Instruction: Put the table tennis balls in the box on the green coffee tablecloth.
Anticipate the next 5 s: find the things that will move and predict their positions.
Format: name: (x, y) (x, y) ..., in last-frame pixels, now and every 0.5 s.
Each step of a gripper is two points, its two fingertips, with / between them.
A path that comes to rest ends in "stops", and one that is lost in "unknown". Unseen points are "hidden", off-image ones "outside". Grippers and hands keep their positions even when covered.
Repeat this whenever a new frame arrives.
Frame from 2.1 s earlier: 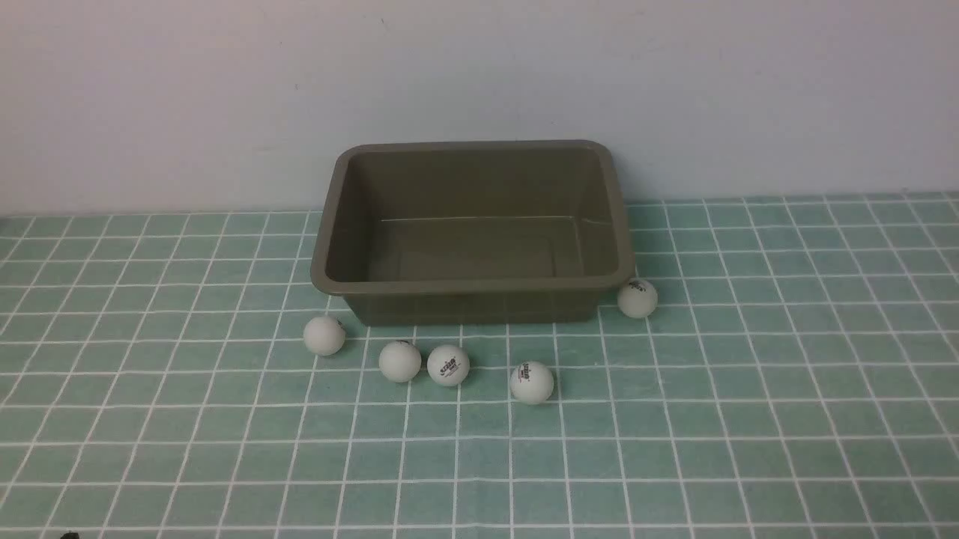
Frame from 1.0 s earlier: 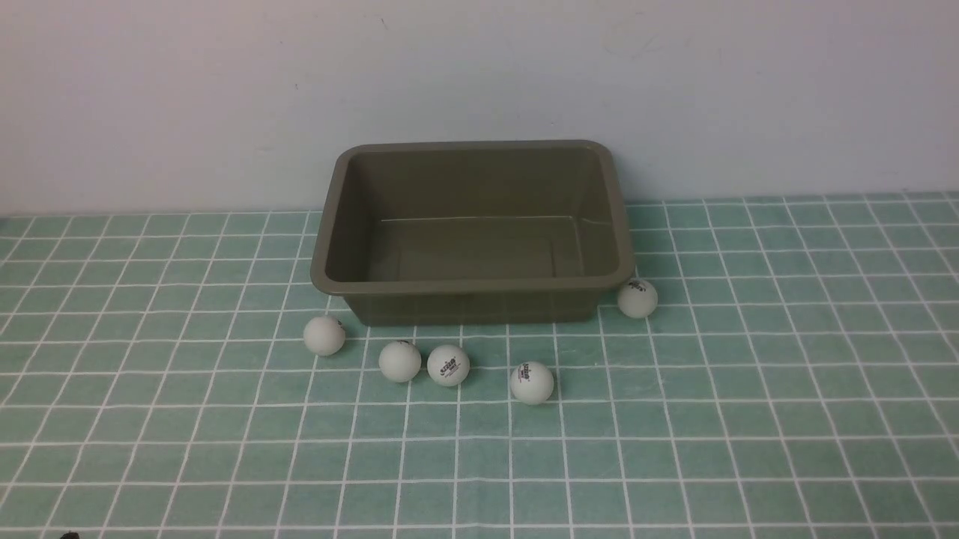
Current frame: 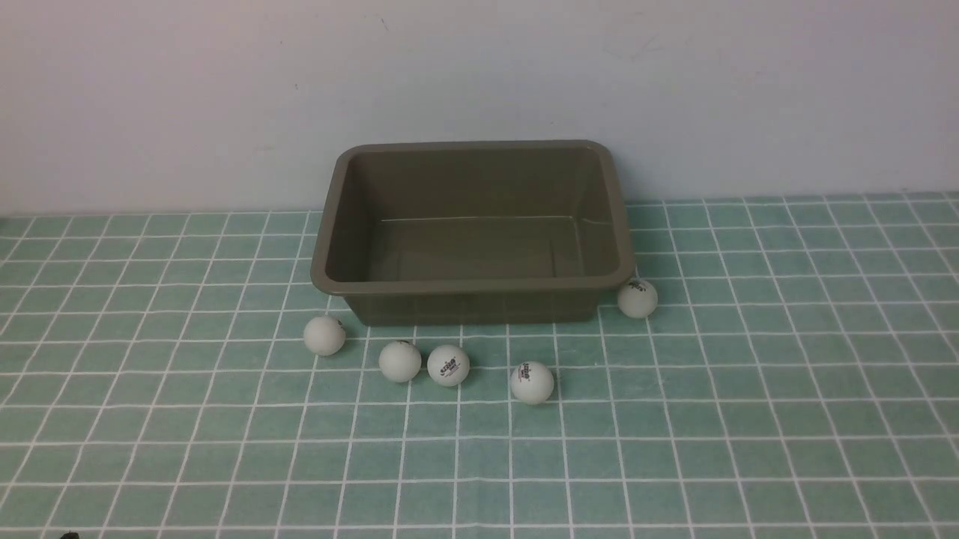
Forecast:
robot's left gripper: outside outside outside/(38, 466) outside/(61, 435) (188, 306)/(237, 328) (293, 303)/(328, 323) (274, 314)/(306, 339) (306, 295)/(336, 321) (315, 318)/(345, 340) (310, 318)/(331, 335) (310, 294)/(330, 310)

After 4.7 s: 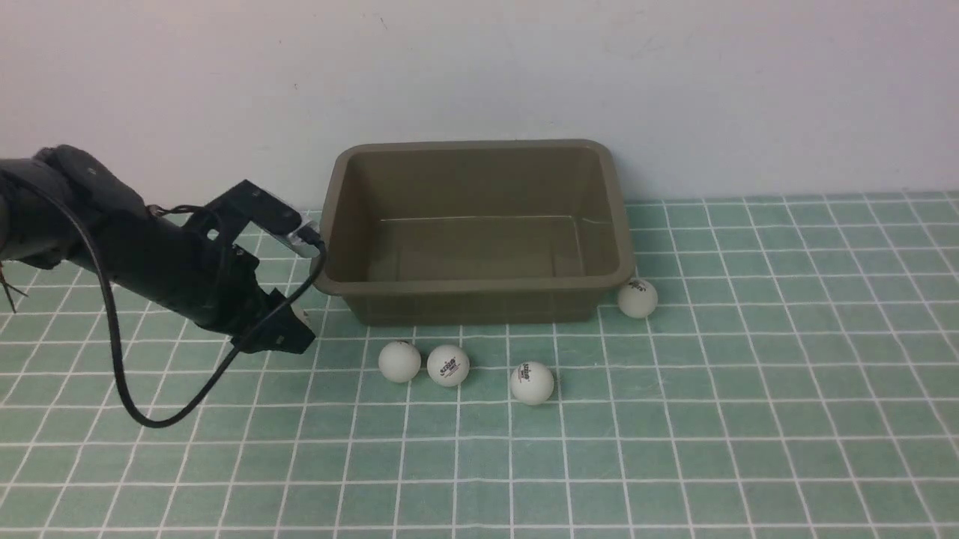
white table tennis ball: hidden hidden (352, 192) hidden (524, 227) (546, 219) (563, 213) stops
robot's left gripper: (280, 323)/(301, 340) (332, 228)/(353, 242) (359, 222)/(377, 235) (281, 221)/(314, 234) (217, 259)/(217, 259) (296, 407)/(297, 408) (384, 360)/(390, 362) (313, 366)/(328, 373) (356, 357)/(398, 379) (379, 337)/(421, 357) (382, 351)/(420, 371)

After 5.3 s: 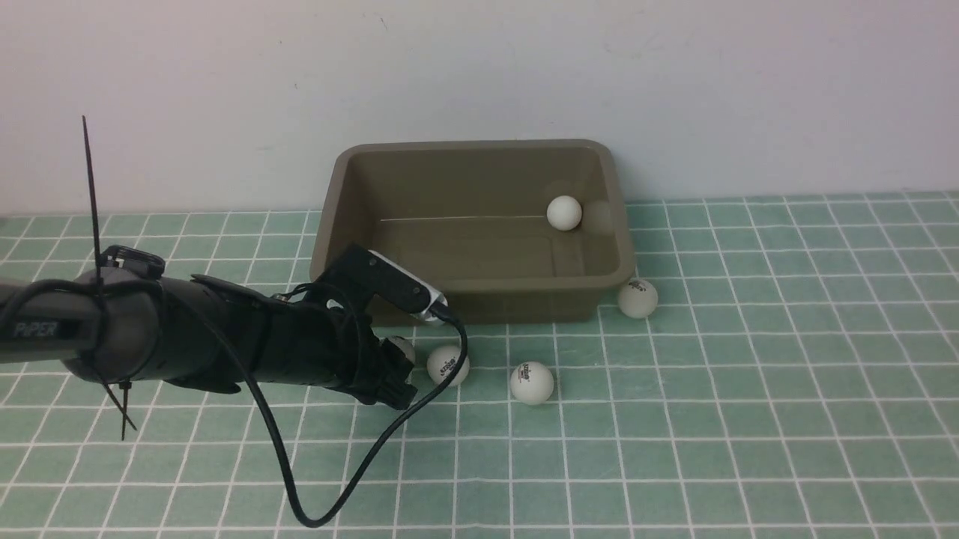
white table tennis ball: (396, 356) (429, 310) (411, 237) (425, 251) (442, 256) (465, 249) (484, 249) (499, 255) stops
robot's left gripper: (384, 350)/(410, 368) (428, 314)/(454, 332) (412, 207)/(436, 231) (382, 165)/(428, 195) (459, 233)/(493, 262) (512, 347)/(539, 382) (484, 369)/(517, 393) (432, 398)/(463, 415) (431, 413)/(460, 431) (521, 531)/outside (412, 407)/(443, 425)

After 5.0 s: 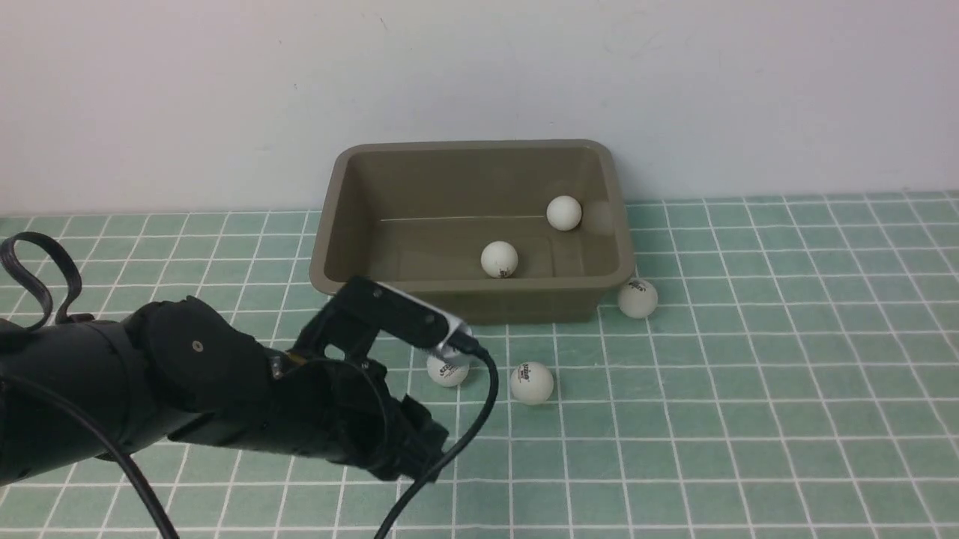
white table tennis ball: (448, 365) (448, 365) hidden (448, 365) hidden hidden hidden hidden (442, 226) (419, 246) (399, 264)
robot's left gripper: (415, 418)/(445, 437) (410, 359)/(442, 374) (427, 339)/(472, 362) (418, 361)/(463, 382) (444, 336)/(489, 358) (447, 351)/(490, 374) (458, 359)/(487, 376) (488, 356)/(518, 377) (464, 245)/(496, 269) (409, 197)/(440, 222) (474, 229)/(517, 252)

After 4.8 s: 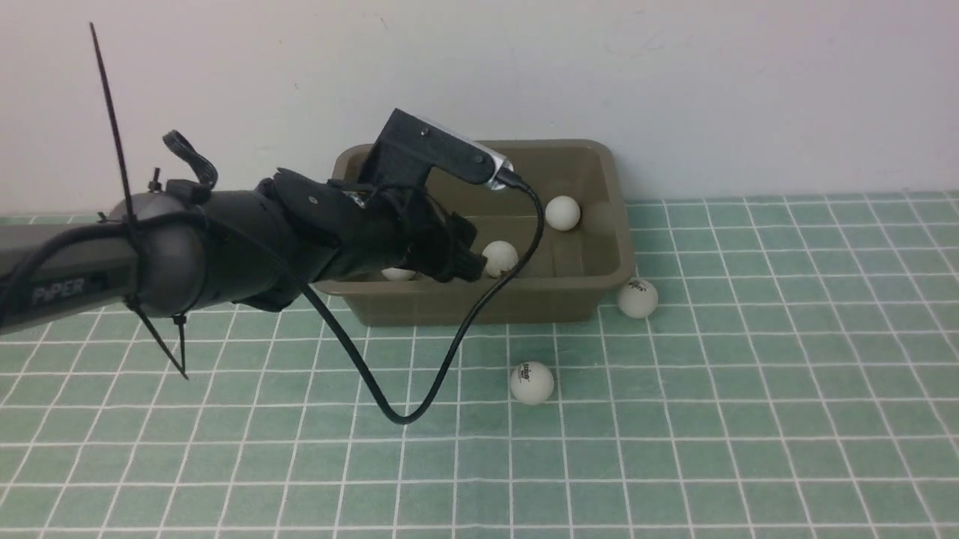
white table tennis ball: (399, 264) hidden hidden (390, 262) (379, 279) hidden hidden hidden hidden hidden hidden
robot's left gripper: (423, 208)/(466, 231) (534, 318)/(572, 343) (499, 344)/(522, 365) (347, 252)/(378, 279) (312, 175)/(349, 201) (318, 117)/(358, 145) (307, 110)/(368, 154) stops
robot's right gripper: outside outside outside (848, 430)/(893, 386) (754, 405)/(785, 374) (614, 378)/(637, 347) (530, 385)/(561, 354) (526, 395)/(557, 366) (519, 399)/(550, 373) (527, 386)/(547, 371) (530, 316)/(530, 316)

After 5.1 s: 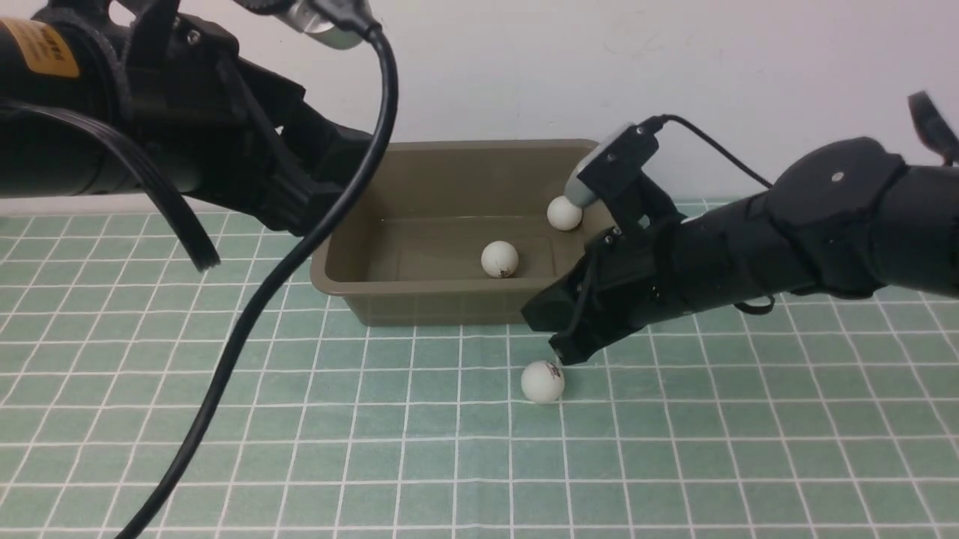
white table tennis ball: (501, 259) (501, 259) (501, 259) (501, 259) (501, 259) (501, 259) (501, 259) (501, 259) hidden hidden (426, 293)
white table tennis ball: (542, 382) (535, 380) (532, 380) hidden (535, 354) (518, 246) (503, 181) (499, 225) (513, 225) stops
robot's left gripper: (308, 111)/(369, 155) (308, 111)/(368, 155) (308, 111)/(368, 155) (308, 112)/(368, 156) (307, 112)/(368, 156) (303, 110)/(363, 156) (302, 126)/(362, 171) (302, 126)/(362, 171) (304, 130)/(363, 174) (306, 132)/(365, 176) (324, 154)/(380, 196)
robot's right gripper: (530, 314)/(531, 313) (525, 376)/(557, 340) (512, 382)/(545, 349) (518, 391)/(550, 358) (529, 382)/(549, 361) (515, 292)/(537, 267) (494, 177)/(518, 165) (477, 203)/(510, 184) (643, 65)/(684, 44) (748, 31)/(794, 15) (717, 220)/(742, 187)

